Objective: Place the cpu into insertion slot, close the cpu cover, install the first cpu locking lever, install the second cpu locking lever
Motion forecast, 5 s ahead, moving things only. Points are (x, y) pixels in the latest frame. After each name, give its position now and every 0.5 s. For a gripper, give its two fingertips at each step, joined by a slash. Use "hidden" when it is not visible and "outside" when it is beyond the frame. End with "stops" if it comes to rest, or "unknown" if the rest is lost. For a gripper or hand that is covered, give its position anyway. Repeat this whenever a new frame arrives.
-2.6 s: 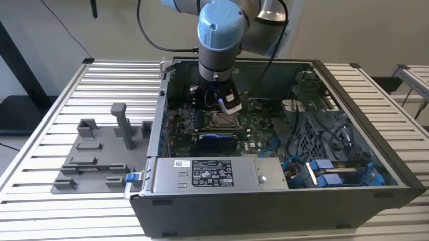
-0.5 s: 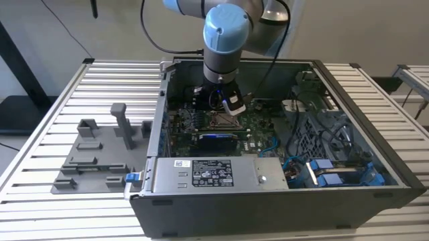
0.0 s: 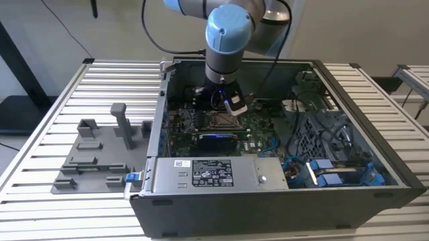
gripper: (216, 109)/(216, 109) (218, 110)/(217, 110) (219, 110)/(219, 110) (221, 110)/(221, 110) (222, 110)/(222, 110) (223, 110)/(223, 110) (225, 110)/(224, 110) (225, 110)/(225, 110) (224, 107)/(224, 107) (220, 105)/(220, 105) (215, 105)/(214, 105)

